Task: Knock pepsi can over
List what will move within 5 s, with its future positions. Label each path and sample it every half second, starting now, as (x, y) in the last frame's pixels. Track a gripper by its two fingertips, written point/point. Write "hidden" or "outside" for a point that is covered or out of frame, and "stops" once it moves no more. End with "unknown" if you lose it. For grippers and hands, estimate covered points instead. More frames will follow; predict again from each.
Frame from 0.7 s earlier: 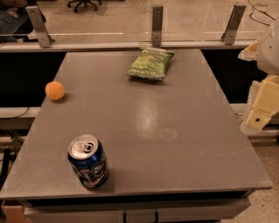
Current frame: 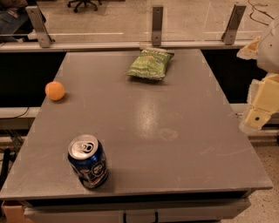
blue Pepsi can: (88, 162) (88, 162) (88, 162) (88, 162) (88, 162) (88, 162) (88, 162) (91, 156) (103, 138) (124, 114) (140, 111)
robot gripper with cream fingers: (238, 55)/(245, 129) (203, 70)/(212, 147) (169, 85)/(179, 164) (143, 98)/(148, 175) (120, 107)/(120, 184) (101, 116)/(97, 201) (87, 129)/(79, 197) (82, 133)/(71, 178) (94, 115)/(82, 150) (116, 92)/(106, 123) (130, 91)/(123, 121)

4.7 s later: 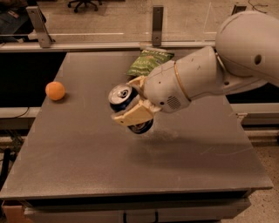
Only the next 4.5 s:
blue Pepsi can: (131, 109) (144, 112) (157, 114) (166, 118) (168, 125) (163, 127) stops
robot gripper with cream fingers: (123, 87)/(113, 118) (133, 93)/(129, 123) (143, 100)/(144, 128) (149, 106)/(155, 134) (149, 112)/(159, 143) (146, 107)/(162, 152) (150, 97)/(168, 154) (166, 85)/(181, 149) (200, 66)/(208, 128) (225, 51)/(228, 111)

